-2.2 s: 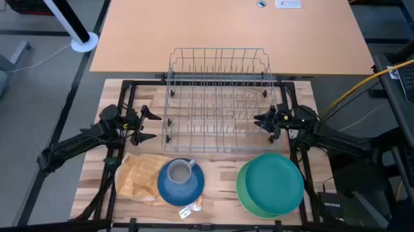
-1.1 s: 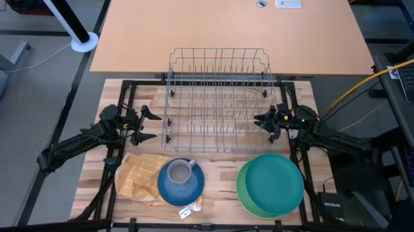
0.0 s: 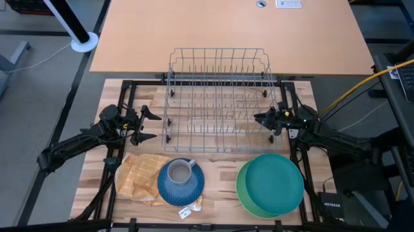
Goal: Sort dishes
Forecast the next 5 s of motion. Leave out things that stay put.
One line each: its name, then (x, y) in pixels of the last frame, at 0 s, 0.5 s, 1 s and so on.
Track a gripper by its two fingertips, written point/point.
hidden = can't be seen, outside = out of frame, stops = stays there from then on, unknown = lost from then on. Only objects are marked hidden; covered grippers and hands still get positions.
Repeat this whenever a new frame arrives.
robot's left gripper: (162, 121)/(157, 136) (162, 122)/(156, 133) (162, 128)/(157, 124) (150, 115)/(135, 117) (153, 120)/(138, 120) (164, 150)/(154, 154) (172, 173)/(167, 183) (168, 172)/(173, 181) (162, 163)/(169, 172) (167, 167)/(176, 175) (171, 167)/(180, 175)
robot's right gripper: (255, 118)/(254, 115) (268, 101)/(266, 97) (264, 101)/(262, 98) (262, 101)/(261, 98) (263, 102)/(261, 99) (265, 101)/(262, 98) (265, 101)/(262, 98) (264, 106)/(261, 104) stops

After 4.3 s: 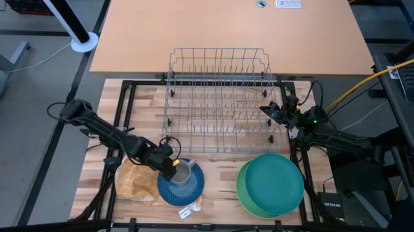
grey mug: (180, 172) (182, 173) (183, 174) (185, 180) (189, 181) (196, 169) (173, 123) (152, 99) (147, 106) (147, 117) (148, 121)
robot's left gripper: (164, 165)/(172, 173) (171, 167)/(180, 175) (175, 170)/(181, 176) (178, 173)/(178, 174) (186, 187)/(186, 187) (195, 171)/(196, 171) (167, 114)/(168, 114) (136, 99)/(137, 99) (137, 112)/(138, 112) (140, 123)/(141, 123) (139, 126)/(142, 125)

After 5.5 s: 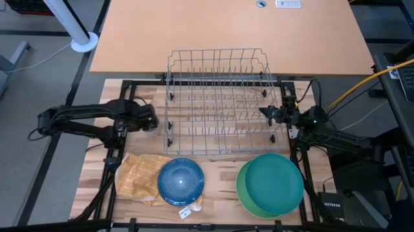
robot's left gripper: (141, 129)/(146, 129) (140, 127)/(145, 126) (161, 124)/(163, 125) (165, 124)/(167, 126) (167, 125)/(169, 127) stops
robot's right gripper: (264, 109)/(259, 108) (270, 106)/(264, 105) (276, 107)/(270, 107) (278, 125)/(280, 125) (280, 149)/(285, 147) (286, 166)/(292, 160) (293, 169)/(299, 165) (291, 166)/(297, 162) (287, 170)/(293, 166) (290, 170)/(291, 170) (292, 168)/(292, 167)

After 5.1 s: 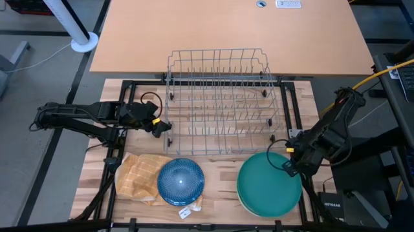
teal plate: (270, 184) (264, 167) (263, 130) (265, 79) (266, 39) (263, 47) (261, 50) (253, 54) (244, 60) (238, 53) (227, 58)
robot's left gripper: (169, 126)/(172, 128) (169, 125)/(172, 127) (169, 122)/(172, 124) (169, 121)/(171, 123) (168, 117)/(171, 119) (167, 113)/(170, 115) (183, 100)/(187, 102) (198, 99)/(201, 101) (201, 93)/(203, 98) (206, 101)/(208, 107) (207, 97)/(209, 103)
robot's right gripper: (292, 168)/(293, 168) (289, 160)/(289, 160) (278, 123)/(278, 123) (284, 81)/(284, 81) (292, 47)/(293, 47) (285, 46)/(286, 46) (285, 47)/(285, 47) (279, 50)/(279, 50) (266, 60)/(266, 60) (269, 50)/(269, 50) (254, 60)/(254, 60)

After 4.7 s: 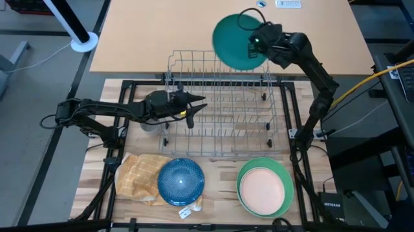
teal plate: (241, 42) (218, 68) (215, 71) (212, 74) (211, 76) (207, 80) (201, 84) (197, 86) (194, 88) (194, 89) (204, 92)
robot's left gripper: (206, 99)/(208, 105) (208, 102)/(209, 108) (206, 110)/(207, 116) (203, 108)/(203, 113) (203, 112)/(204, 116) (203, 109)/(203, 112) (200, 108)/(200, 111) (198, 111)/(198, 111) (197, 111)/(197, 111) (196, 114)/(196, 115) (201, 98)/(201, 98)
robot's right gripper: (270, 45)/(270, 45) (248, 67)/(248, 67) (243, 75)/(243, 75) (242, 77)/(242, 77) (241, 78)/(241, 78) (239, 82)/(239, 82) (229, 92)/(230, 92) (228, 91)/(228, 91) (220, 88)/(225, 88) (225, 65)/(231, 64) (249, 35)/(255, 33)

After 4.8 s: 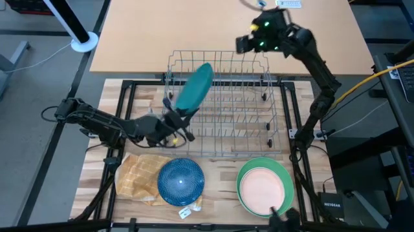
teal plate: (195, 90) (218, 95) (236, 98) (234, 89) (236, 66) (238, 62) (236, 65) stops
robot's left gripper: (199, 106)/(199, 106) (207, 93)/(207, 93) (233, 90)/(233, 90) (227, 78)/(228, 78) (234, 53)/(234, 53) (236, 53)/(236, 53) (235, 58)/(236, 58) (232, 56)/(232, 56) (229, 55)/(231, 53) (226, 51)/(229, 49) (228, 50)/(231, 49)
robot's right gripper: (239, 43)/(245, 43) (262, 28)/(269, 25) (275, 24)/(281, 20) (280, 22)/(287, 18) (279, 22)/(286, 18) (279, 22)/(285, 18) (279, 22)/(285, 18) (279, 23)/(285, 19) (279, 22)/(285, 19) (279, 24)/(285, 20) (277, 29)/(283, 25)

